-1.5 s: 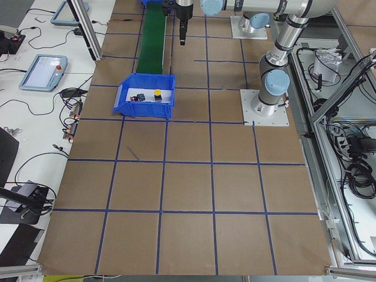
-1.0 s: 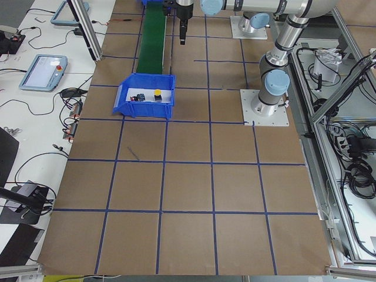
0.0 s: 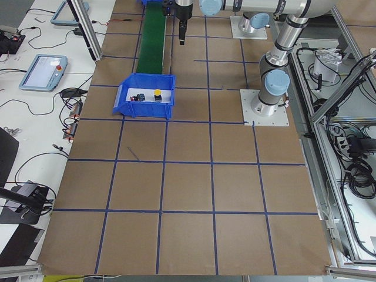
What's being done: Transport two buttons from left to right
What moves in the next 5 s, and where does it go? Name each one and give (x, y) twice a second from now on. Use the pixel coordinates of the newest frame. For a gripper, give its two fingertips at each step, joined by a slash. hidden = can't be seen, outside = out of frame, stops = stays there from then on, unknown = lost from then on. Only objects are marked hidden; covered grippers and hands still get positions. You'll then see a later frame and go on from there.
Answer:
yellow push button: (158, 96) (158, 96) (158, 96) (158, 96) (158, 94) (157, 90) (156, 86) (157, 74) (157, 62) (156, 57) (153, 59)
robot's left gripper: (182, 45)/(183, 34) (177, 48)/(179, 37) (163, 74)/(166, 62) (156, 95)/(158, 83) (158, 100)/(159, 88) (157, 99)/(158, 92) (156, 88)/(156, 83) (157, 68)/(158, 63) (158, 58)/(159, 53) (153, 59)/(155, 55) (150, 61)/(152, 57)

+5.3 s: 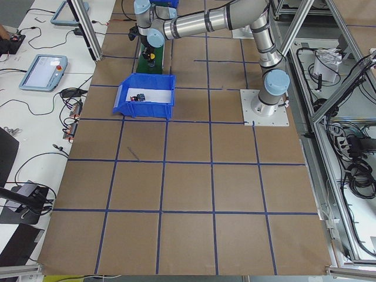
yellow push button: (152, 61) (152, 59) (152, 57) (152, 56) hidden hidden hidden (152, 50) (152, 49) hidden hidden
red push button: (138, 98) (138, 98) (138, 98) (138, 98) (138, 98) (138, 98) (138, 98) (138, 98) (138, 98) (142, 85) (146, 73)
robot's left gripper: (150, 62)/(153, 58) (149, 60)/(154, 51) (151, 56)/(156, 46) (155, 59)/(159, 48) (147, 74)/(153, 62) (137, 91)/(142, 79) (133, 101)/(136, 89) (134, 105)/(137, 93) (135, 102)/(137, 97) (134, 95)/(136, 91) (144, 74)/(145, 69)

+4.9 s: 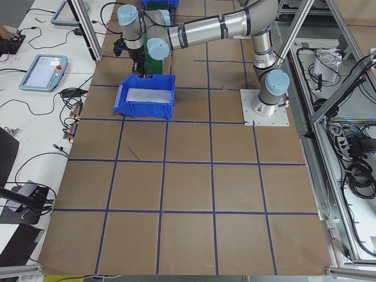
red push button: (146, 74) (148, 68) (150, 62) (152, 58) (153, 60) (153, 61) (153, 60) (154, 59) (154, 57) stops
robot's left gripper: (142, 77)/(143, 73) (150, 59)/(151, 54) (150, 54)/(151, 50) (150, 61)/(151, 57) (151, 63)/(152, 60) (150, 65)/(152, 57) (151, 56)/(155, 46) (165, 37)/(168, 26) (177, 38)/(179, 27) (182, 43)/(183, 32) (182, 43)/(183, 32)

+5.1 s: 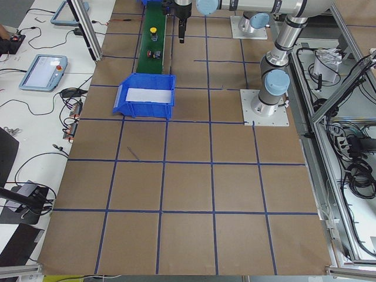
yellow push button: (154, 34) (154, 33) (154, 31) (154, 30) (154, 29) (154, 28) (154, 27) (155, 26) (155, 25) stops
red push button: (154, 54) (154, 53) (154, 51) (155, 50) (155, 49) (155, 48) (155, 46) (155, 45) (155, 44) stops
robot's right gripper: outside outside outside outside outside outside outside outside (165, 1)/outside (154, 18)/(154, 11) (153, 27)/(154, 19)

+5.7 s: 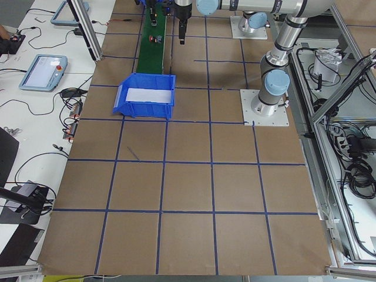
red push button: (156, 39) (156, 38) (156, 37) (156, 35) (156, 34) (156, 33) (156, 32) (157, 30) (157, 29) stops
robot's right gripper: (155, 23)/(155, 20) outside outside outside outside outside outside (156, 14)/(155, 7) (156, 24)/(156, 16) (158, 30)/(159, 22) (158, 30)/(159, 25)

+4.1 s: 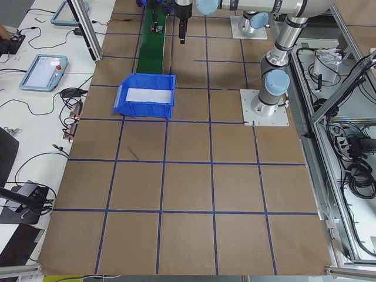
robot's right gripper: (157, 26)/(157, 18) (158, 30)/(159, 22) (158, 29)/(159, 25) (152, 19)/(152, 16) outside outside outside outside outside outside outside

